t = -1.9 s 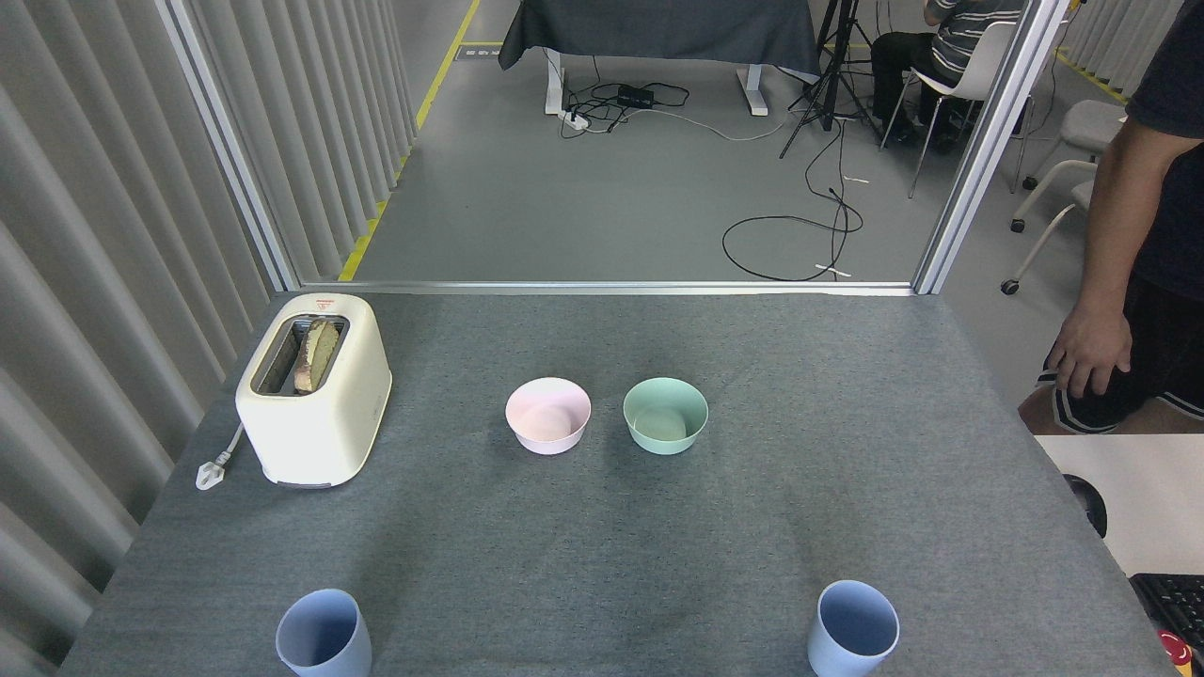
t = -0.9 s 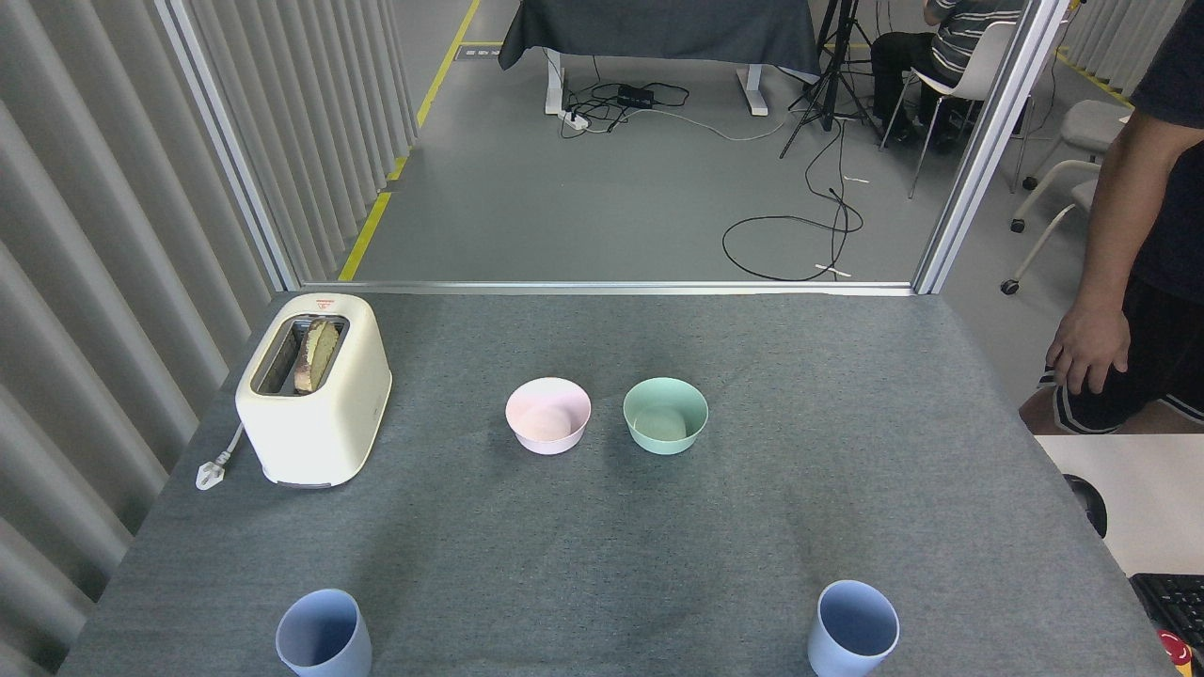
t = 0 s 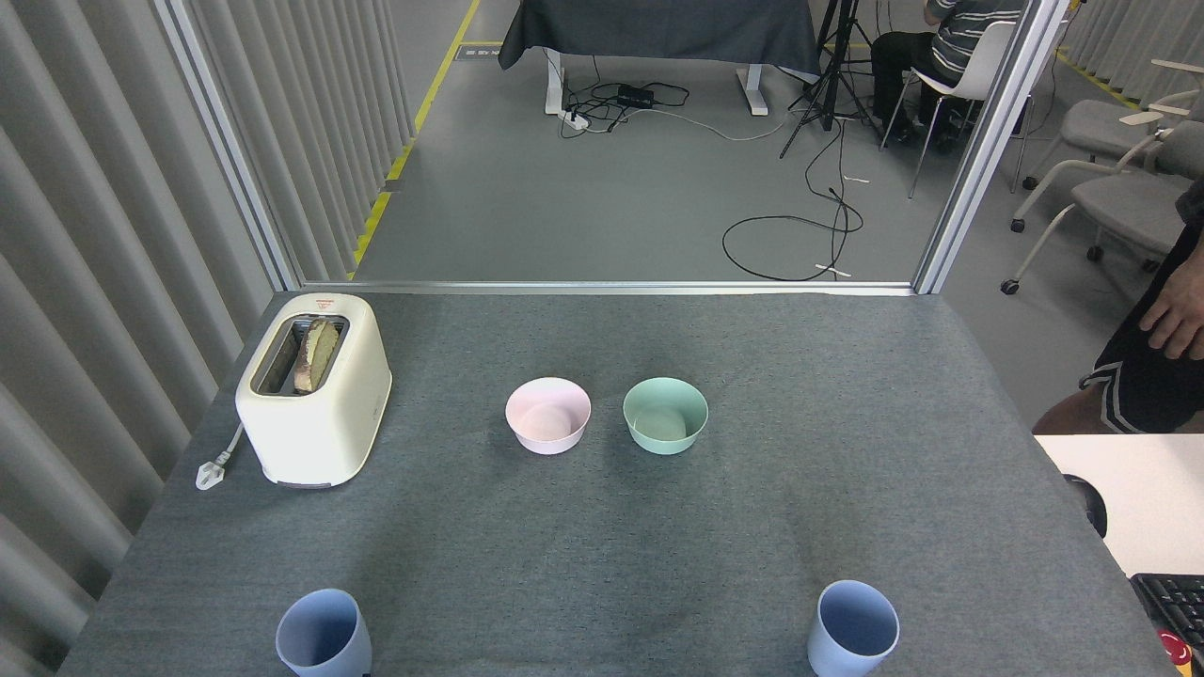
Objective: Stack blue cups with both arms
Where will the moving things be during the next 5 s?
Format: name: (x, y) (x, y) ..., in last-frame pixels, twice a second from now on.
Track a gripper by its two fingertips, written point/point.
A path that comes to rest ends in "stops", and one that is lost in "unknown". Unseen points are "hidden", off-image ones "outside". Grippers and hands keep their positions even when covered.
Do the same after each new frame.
blue cup: (325, 638) (324, 638) (319, 628) (461, 604) (536, 597) (553, 596) stops
robot's left gripper: outside (294, 651)/(379, 648) (318, 630)/(363, 628) (472, 598)/(514, 612) (543, 584)/(582, 601) (555, 589)/(593, 608) (546, 590)/(607, 625) (539, 599)/(608, 637) (512, 661)/outside outside outside
robot's right gripper: outside outside outside outside outside outside outside outside outside outside (894, 675)/outside

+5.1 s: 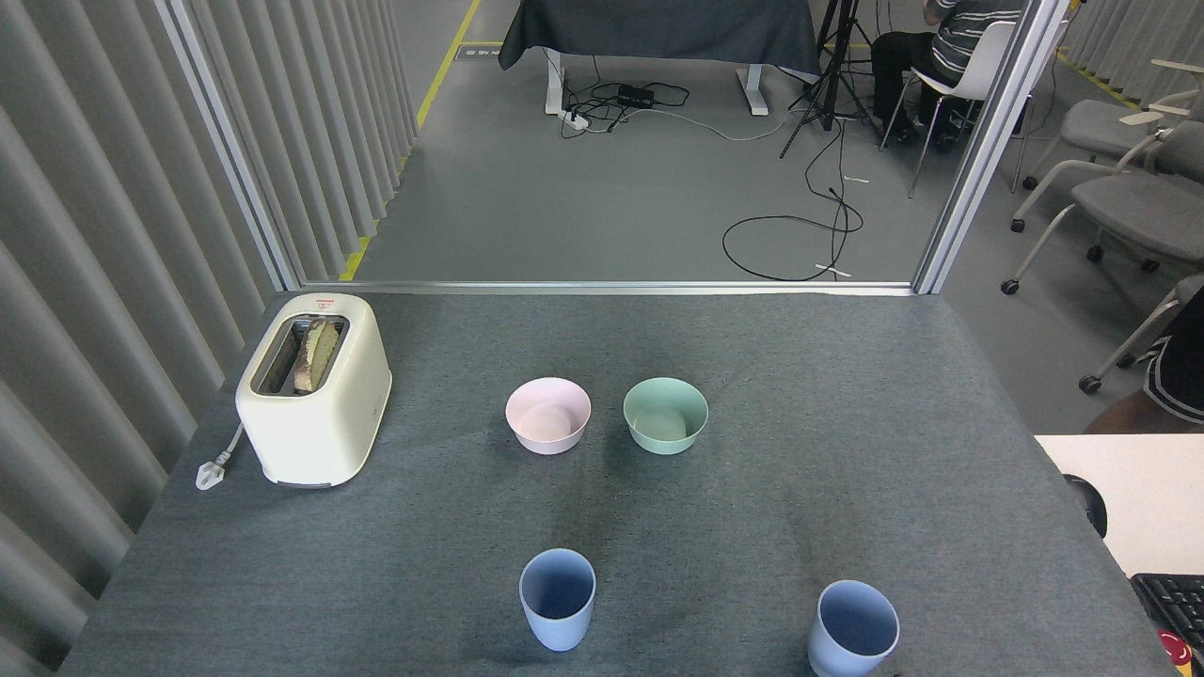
blue cup: (852, 630) (852, 630) (852, 630) (826, 557) (623, 506) (546, 523) (547, 547) (554, 556) (558, 569) stops
robot's right gripper: (889, 670)/outside (881, 649)/(801, 659) (866, 625)/(802, 633) (849, 565)/(796, 574) (621, 474)/(568, 502) (555, 512)/(501, 547) (565, 530)/(510, 564) (570, 544)/(516, 577) (588, 546)/(514, 592) (602, 508)/(522, 551) (776, 512)/(693, 532)

